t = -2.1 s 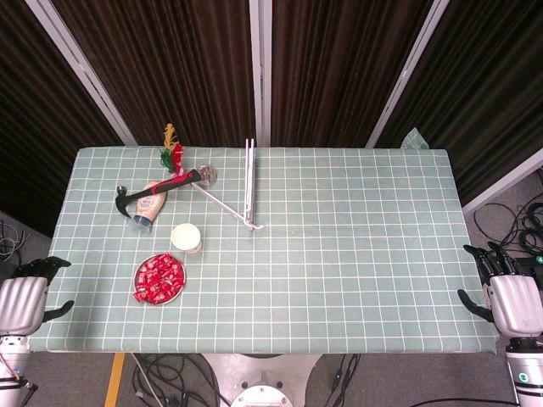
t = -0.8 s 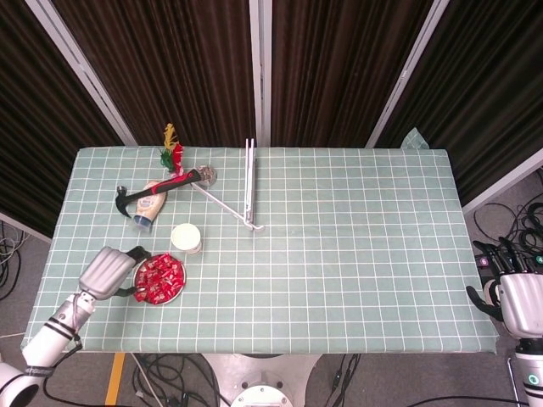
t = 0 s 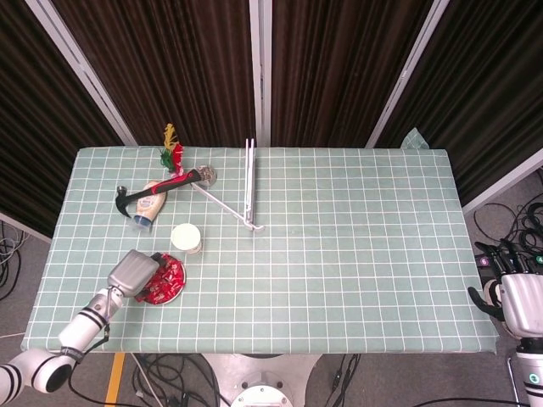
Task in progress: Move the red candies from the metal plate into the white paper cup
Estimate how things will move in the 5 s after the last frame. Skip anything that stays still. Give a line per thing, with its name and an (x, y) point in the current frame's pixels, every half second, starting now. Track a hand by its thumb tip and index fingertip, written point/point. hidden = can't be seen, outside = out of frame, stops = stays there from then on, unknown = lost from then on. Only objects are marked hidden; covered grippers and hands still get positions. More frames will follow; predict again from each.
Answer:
red wrapped candy: (154, 279) (156, 279) (158, 276) (157, 263) (177, 239) (185, 235) (188, 237) stops
left robot hand: (148, 292)/(165, 263) (152, 290)/(165, 269) (158, 282)/(162, 270) (160, 269)/(162, 256) (177, 244)/(180, 233) (186, 240)/(189, 230) (184, 240)/(190, 226) (171, 248)/(182, 224) (155, 288)/(164, 258) (163, 299)/(176, 272) (166, 295)/(176, 274)
right robot hand: (469, 288)/(475, 243) (470, 289)/(476, 243) (472, 289)/(479, 243) (475, 290)/(483, 243) (478, 290)/(487, 243) (481, 290)/(490, 243) (480, 290)/(489, 243) (479, 291)/(487, 243) stops

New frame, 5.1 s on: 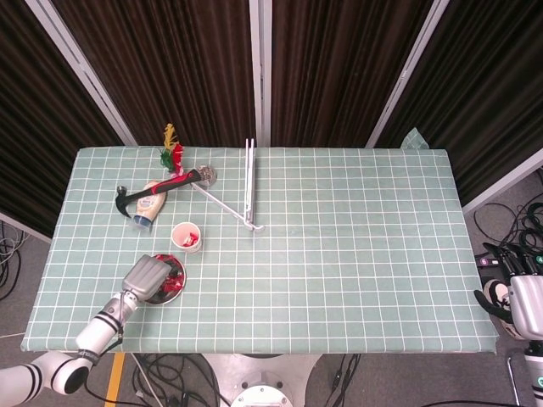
red wrapped candy: (169, 285) (165, 279) (166, 259) (181, 236) (190, 234) (187, 238) (184, 242) stops
left robot hand: (166, 294)/(176, 274) (168, 286)/(171, 275) (170, 264)/(172, 257) (187, 241)/(188, 235) (196, 239)/(197, 232) (192, 241)/(194, 230) (177, 249)/(184, 230) (137, 281)/(146, 257) (136, 298)/(148, 273) (140, 300)/(152, 276) (145, 296)/(155, 277)

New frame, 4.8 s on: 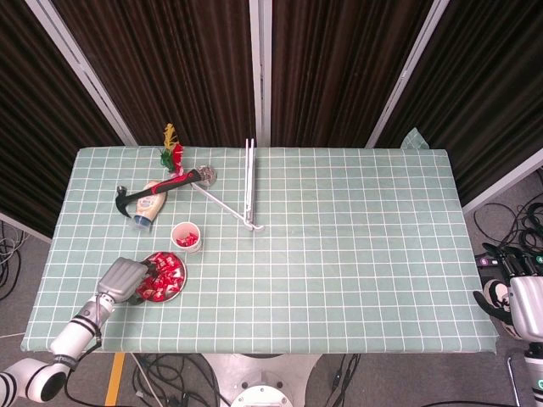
red wrapped candy: (144, 287) (148, 285) (148, 283) (148, 259) (169, 238) (181, 235) (188, 234) stops
red wrapped candy: (140, 293) hidden hidden (134, 288) (134, 288) (134, 288) (134, 288) (134, 288) (134, 288) (134, 289) (131, 283)
red wrapped candy: (159, 293) (162, 281) (162, 276) stops
left robot hand: (143, 298)/(156, 276) (147, 293)/(154, 279) (150, 288)/(154, 281) (150, 264)/(151, 255) (171, 242)/(172, 234) (184, 238)/(186, 231) (173, 237)/(182, 219) (131, 270)/(136, 253) (129, 290)/(135, 274) (130, 296)/(135, 284) (129, 289)/(132, 278)

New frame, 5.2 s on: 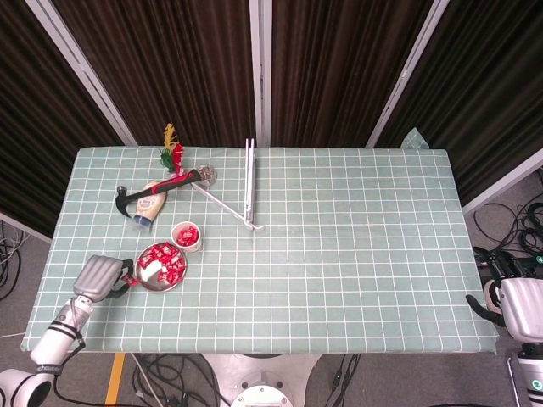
red wrapped candy: (129, 281) (165, 242) (184, 234) stops
red wrapped candy: (145, 260) (145, 260) (145, 260) (145, 260) (146, 260) (147, 261) (145, 261) (147, 253) (167, 235) (186, 232) (188, 234)
left robot hand: (128, 286)/(130, 276) (163, 247)/(166, 237) (182, 239)/(189, 225) (158, 252)/(166, 234) (147, 266)/(152, 248) (151, 270)/(154, 254) (148, 268)/(150, 256) (152, 257)/(152, 250) (173, 237)/(174, 230) (188, 236)/(192, 225) (162, 249)/(166, 235)
right robot hand: (467, 296)/(473, 248) (461, 299)/(464, 251) (461, 299)/(463, 250) (459, 297)/(462, 249) (459, 296)/(461, 248) (460, 296)/(463, 248) (461, 296)/(464, 248) stops

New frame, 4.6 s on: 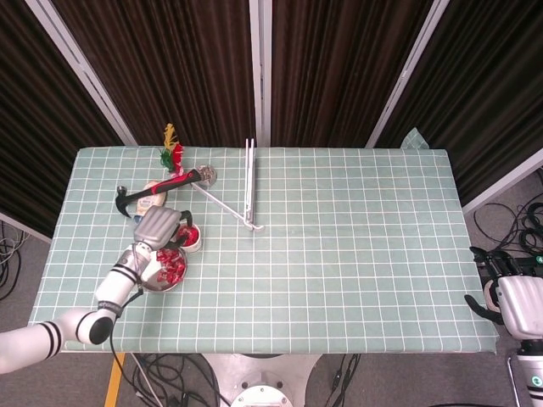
red wrapped candy: (172, 277) (172, 277) (172, 277) (172, 277) (173, 279) (170, 275) (171, 251) (179, 237) (186, 236) stops
left robot hand: (185, 238)/(190, 225) (154, 253)/(158, 238) (167, 274)/(175, 257) (170, 283)/(179, 268) (169, 285)/(177, 272) (165, 278)/(170, 269) (166, 253)/(169, 246) (171, 240)/(176, 228) (167, 245)/(175, 227) (143, 270)/(148, 254) (154, 284)/(160, 267)

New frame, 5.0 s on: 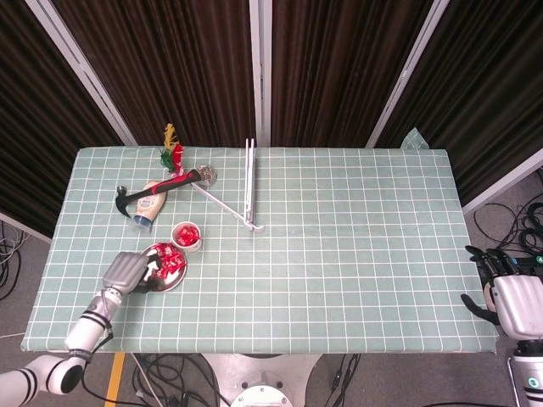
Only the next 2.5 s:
red wrapped candy: (158, 273) (159, 276) (167, 253) (175, 235) (183, 236) (185, 237)
left robot hand: (154, 284)/(160, 267) (156, 284)/(159, 270) (164, 259)/(167, 247) (171, 240)/(175, 229) (178, 242)/(184, 227) (178, 242)/(188, 217)

